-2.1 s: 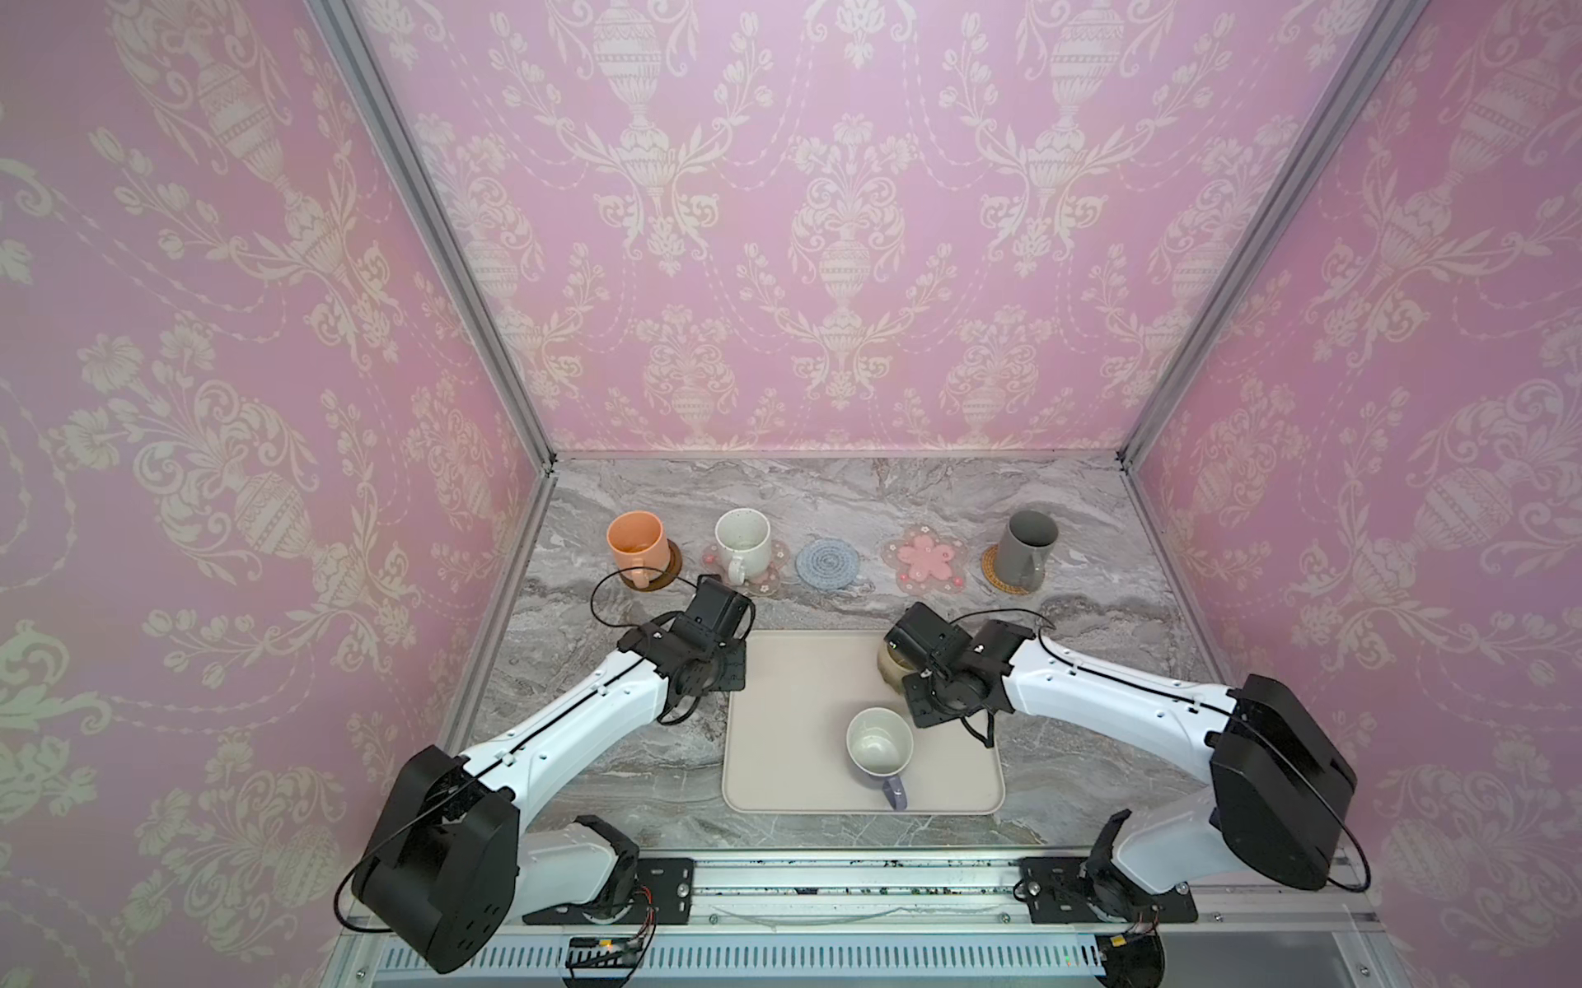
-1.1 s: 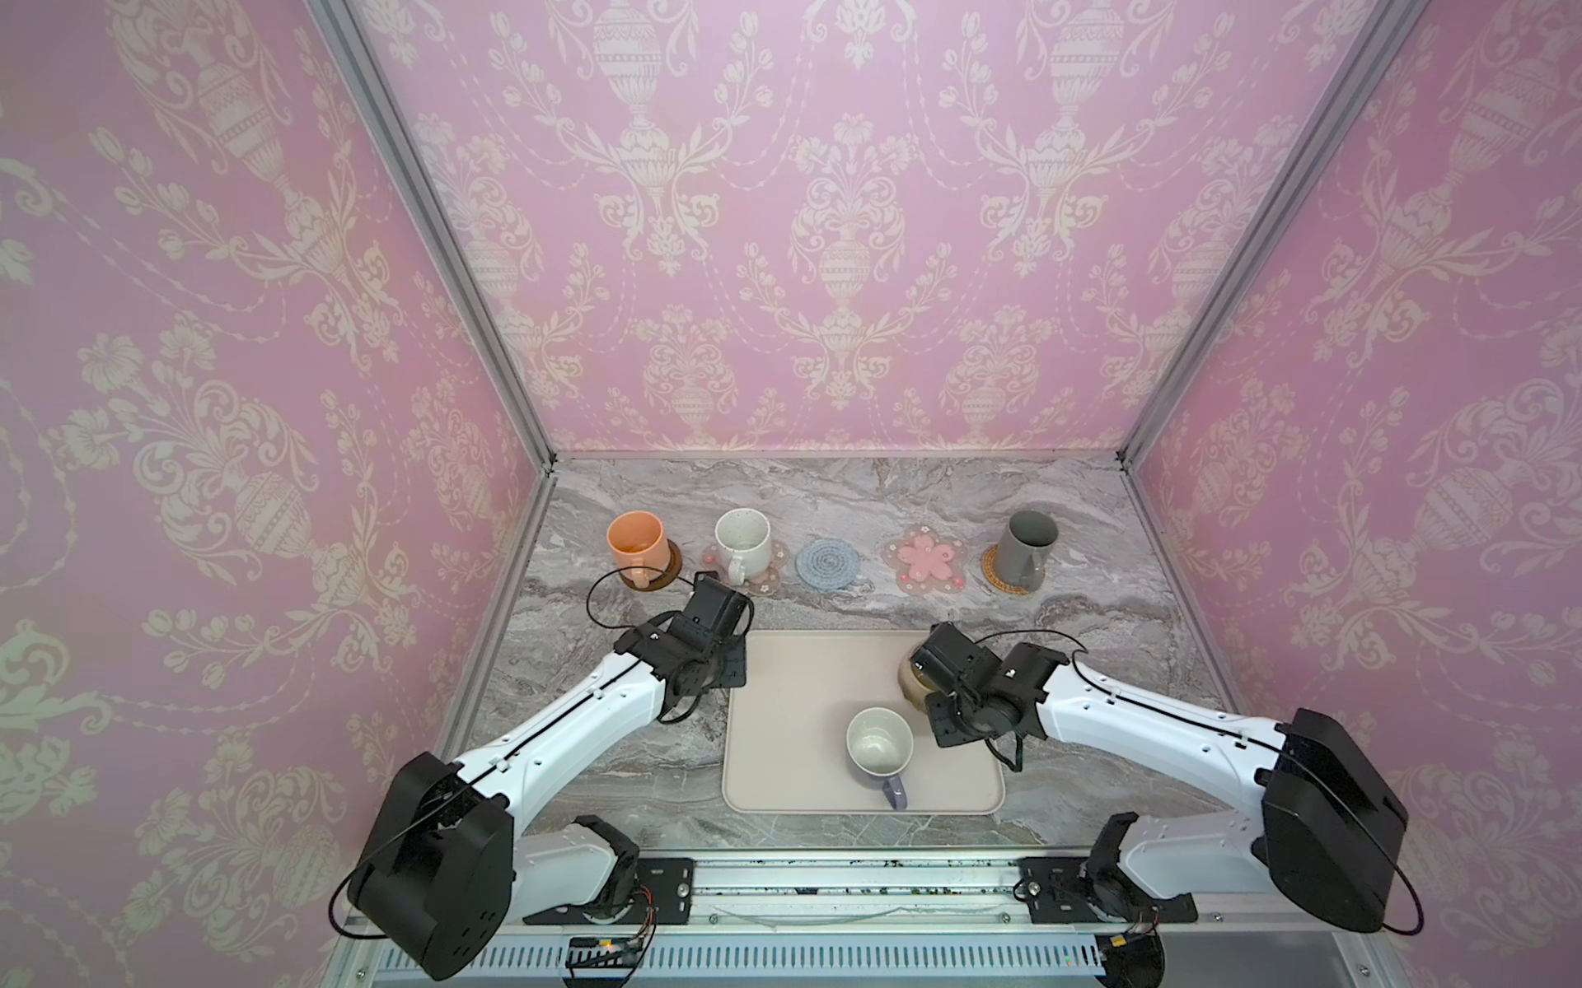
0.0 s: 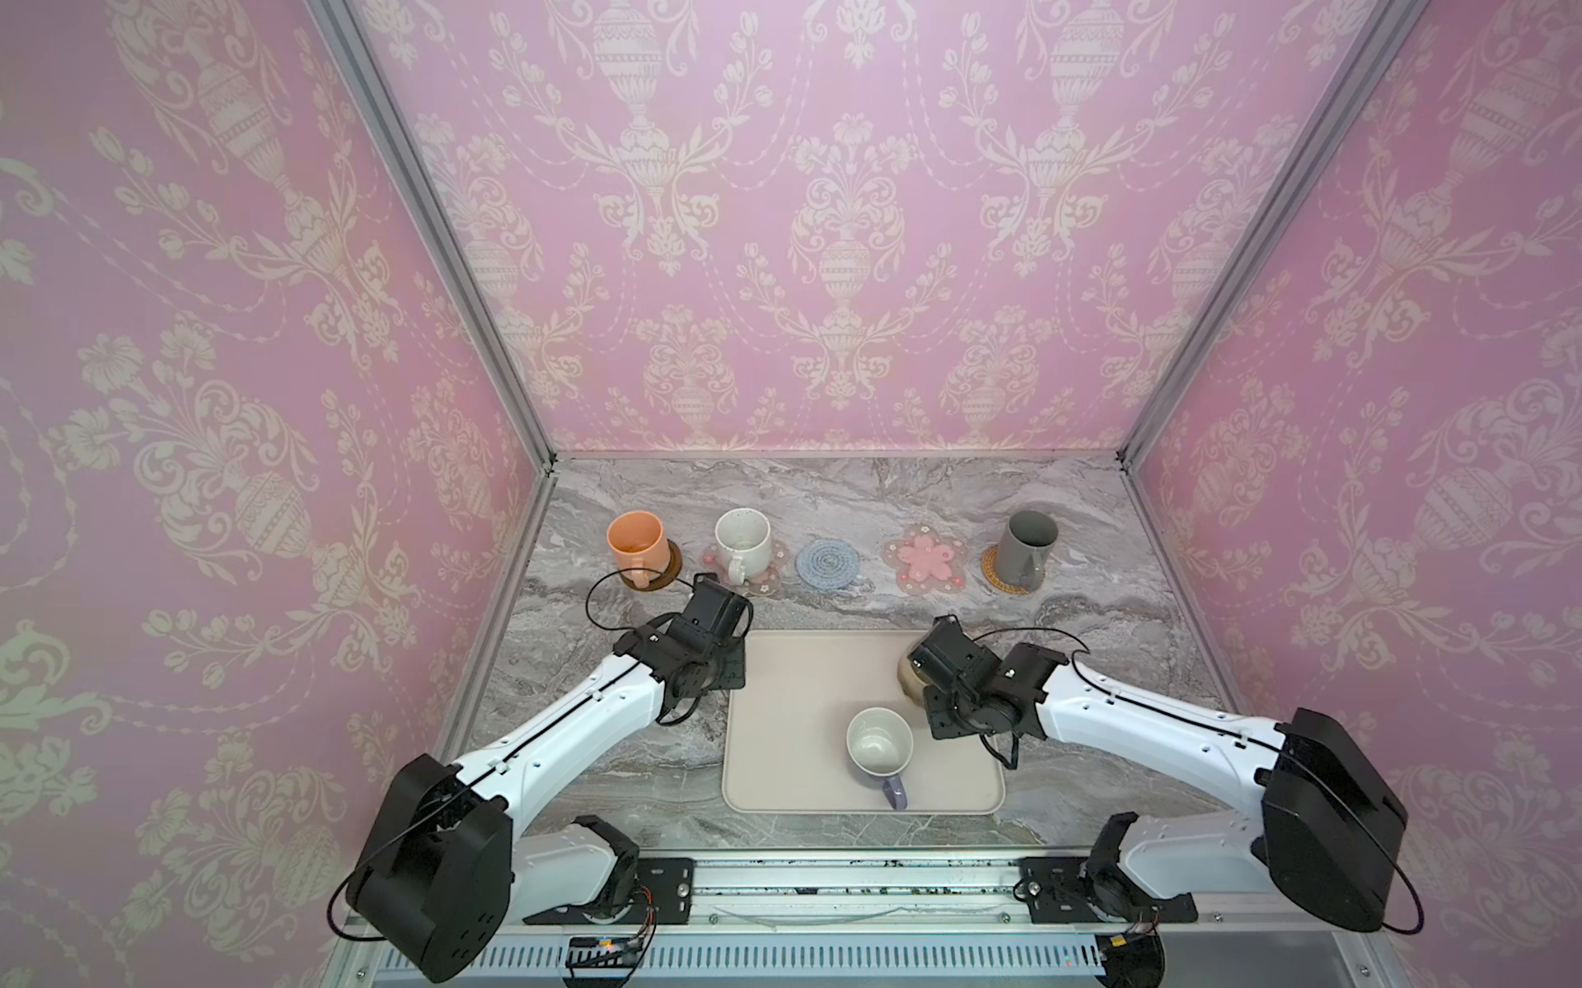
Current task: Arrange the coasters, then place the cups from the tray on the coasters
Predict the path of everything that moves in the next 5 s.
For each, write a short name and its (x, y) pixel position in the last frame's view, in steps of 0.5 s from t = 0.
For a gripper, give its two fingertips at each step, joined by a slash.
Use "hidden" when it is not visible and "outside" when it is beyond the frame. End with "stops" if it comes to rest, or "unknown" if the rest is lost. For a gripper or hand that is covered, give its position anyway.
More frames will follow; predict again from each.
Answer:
tan mug: (927, 674) (927, 673) (929, 670) (945, 657) (947, 631) (933, 582) (928, 554) stops
robot's right gripper: (938, 711)/(959, 708) (941, 708)/(953, 706) (941, 706)/(952, 704) (959, 692)/(970, 691) (961, 666)/(972, 665) (943, 620)/(954, 619) (933, 585)/(943, 584) (934, 570)/(944, 569) stops

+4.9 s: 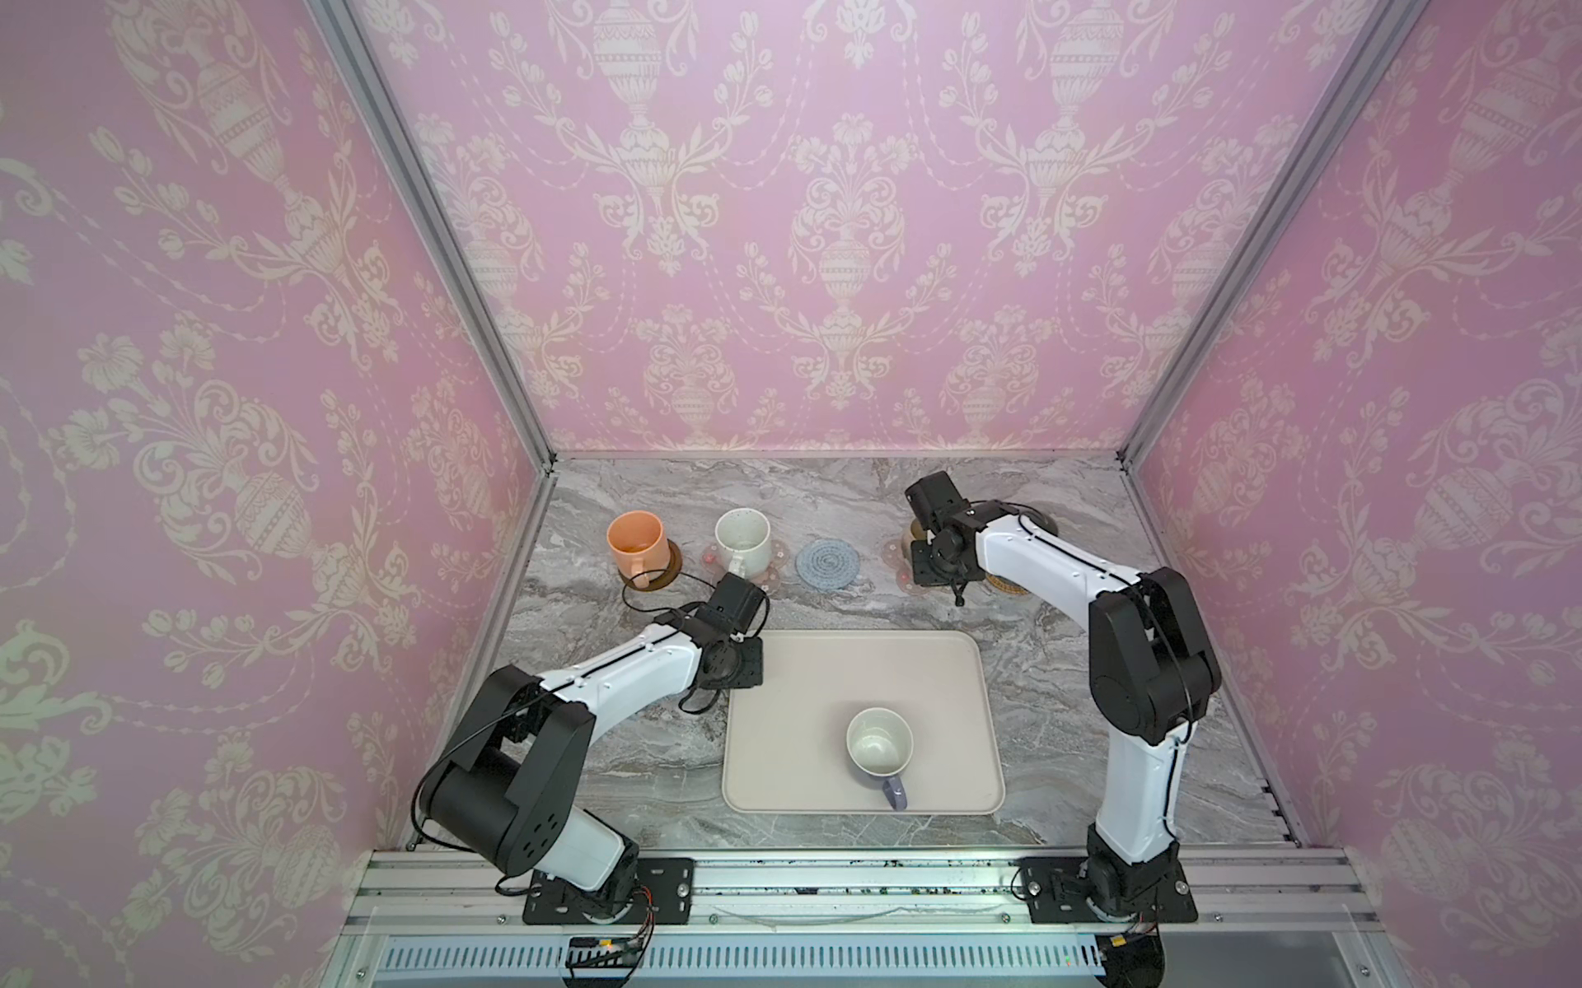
robot's left gripper: (732, 672)/(748, 671) (734, 668)/(750, 668) (736, 667)/(753, 667) (735, 663)/(752, 662) (741, 670)/(759, 670) (754, 704)/(772, 706) (798, 745)/(813, 748) (816, 781)/(829, 784) (838, 780)/(851, 782) (848, 774)/(860, 775) (858, 747)/(871, 747)
robot's right gripper: (935, 570)/(945, 570) (934, 583)/(949, 583) (935, 585)/(952, 585) (943, 586)/(963, 586) (964, 609)/(986, 610) (947, 667)/(968, 666) (940, 702)/(961, 700) (931, 713)/(951, 710) (919, 726)/(939, 724) stops

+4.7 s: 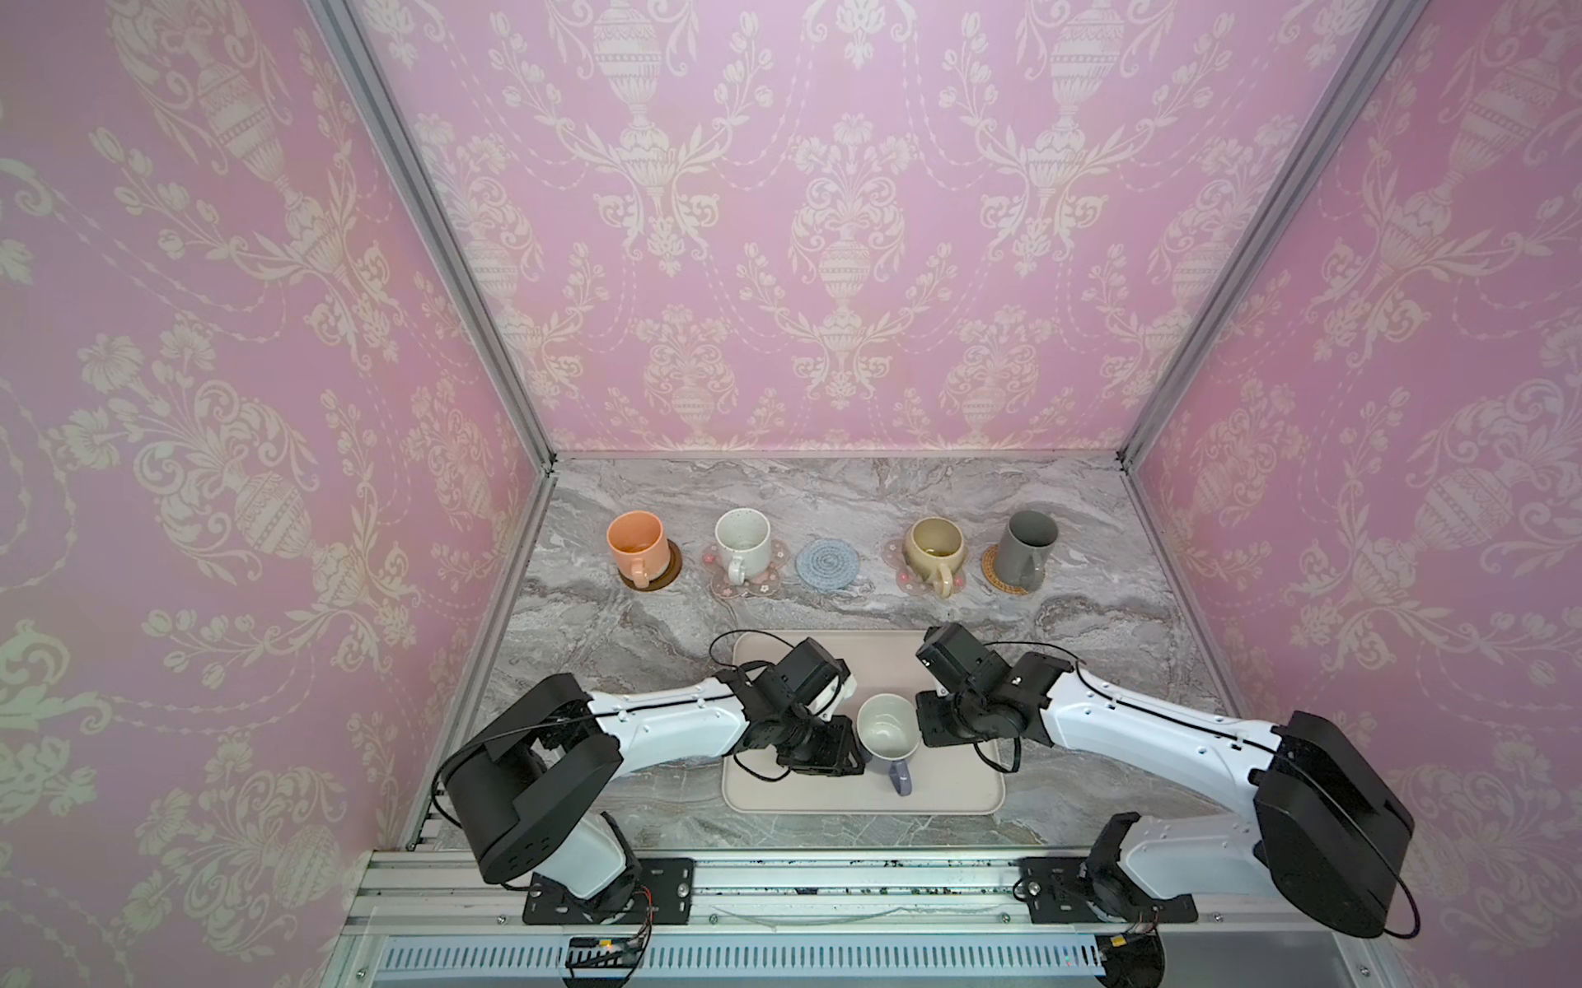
lavender mug with white interior: (890, 734) (890, 706) (887, 697) (879, 696) (865, 694) stops
robot's left gripper: (850, 769)/(863, 770) (863, 733)/(876, 734) (853, 736)/(867, 737) (838, 734)/(853, 735) (819, 737)/(835, 739) (804, 740)/(820, 742) (796, 741)/(814, 744) (798, 740)/(817, 744) (817, 737)/(837, 744) (834, 734)/(854, 742) (841, 726)/(861, 733)
robot's right gripper: (915, 727)/(934, 725) (916, 730)/(936, 728) (909, 734)/(928, 732) (887, 745)/(905, 742) (852, 750)/(870, 746) (842, 745)/(860, 740) (853, 730)/(871, 724) (879, 705)/(899, 699) (911, 698)/(932, 693) (926, 701)/(949, 697) (930, 704)/(952, 701)

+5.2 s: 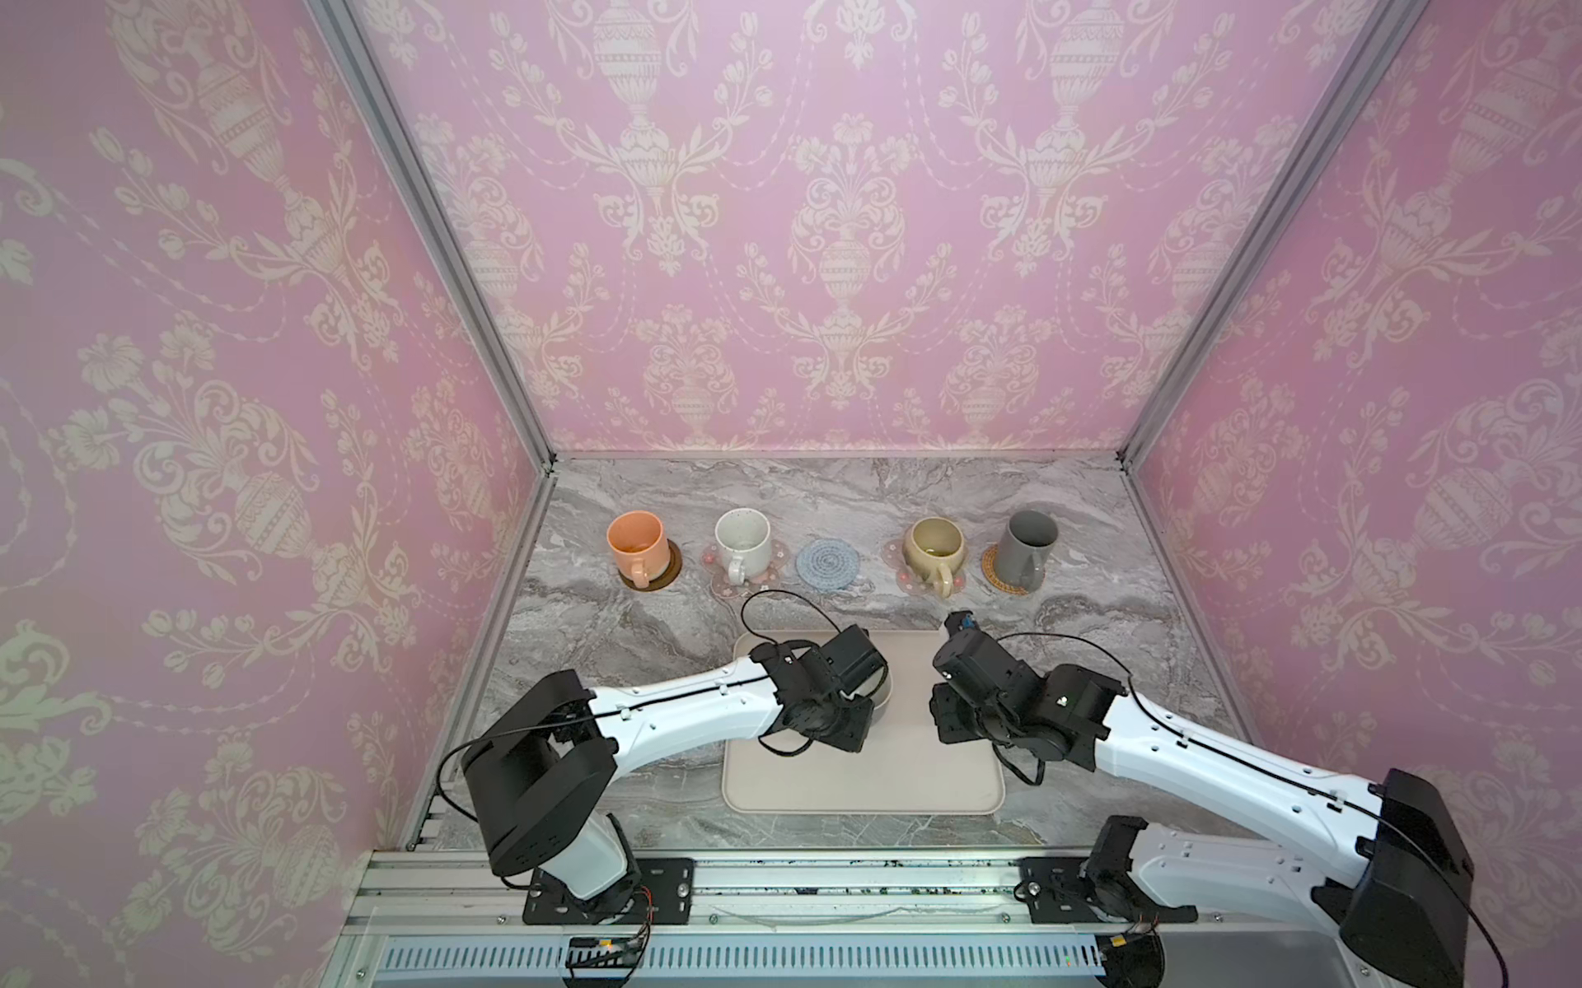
robot's left gripper: (841, 726)/(860, 732) (845, 729)/(858, 733) (845, 721)/(854, 724) (843, 701)/(852, 705) (842, 663)/(851, 666) (833, 624)/(842, 626) (829, 604)/(838, 605) (828, 584)/(837, 584) (825, 567)/(834, 567) (821, 577)/(830, 578) (826, 580)/(835, 580)
robot's right gripper: (931, 706)/(954, 703) (932, 708)/(956, 705) (932, 709)/(955, 706) (936, 711)/(961, 708) (951, 713)/(979, 710) stops

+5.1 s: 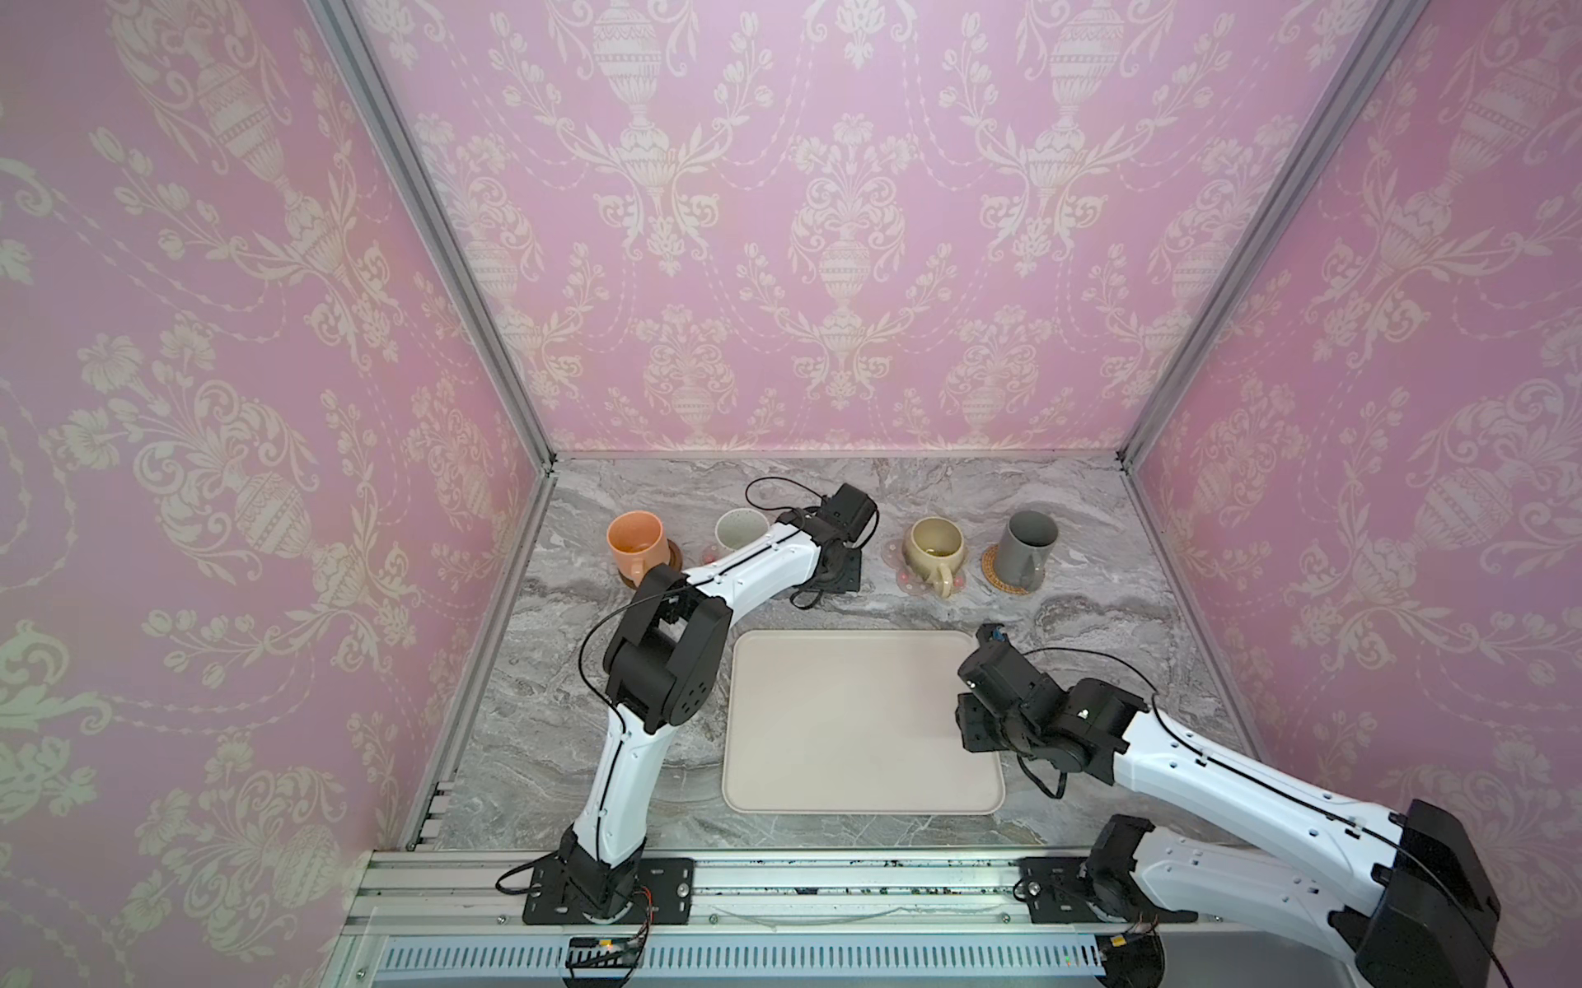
robot's left gripper: (827, 580)/(835, 581) (831, 582)/(839, 582) (836, 586)/(845, 586) (829, 592)/(847, 592) (818, 590)/(839, 590) (777, 594)/(800, 596) (688, 608)/(733, 616) (608, 608)/(675, 604) (583, 616)/(647, 604) (592, 599)/(653, 590) (596, 605)/(656, 597)
robot's right gripper: (958, 716)/(990, 713) (957, 714)/(989, 712) (959, 713)/(990, 712) (961, 714)/(993, 713) (960, 714)/(995, 713) (954, 688)/(991, 684) (960, 644)/(1011, 639) (1015, 619)/(1082, 626) (1037, 611)/(1104, 622) (1033, 596)/(1097, 606) (1004, 600)/(1063, 600)

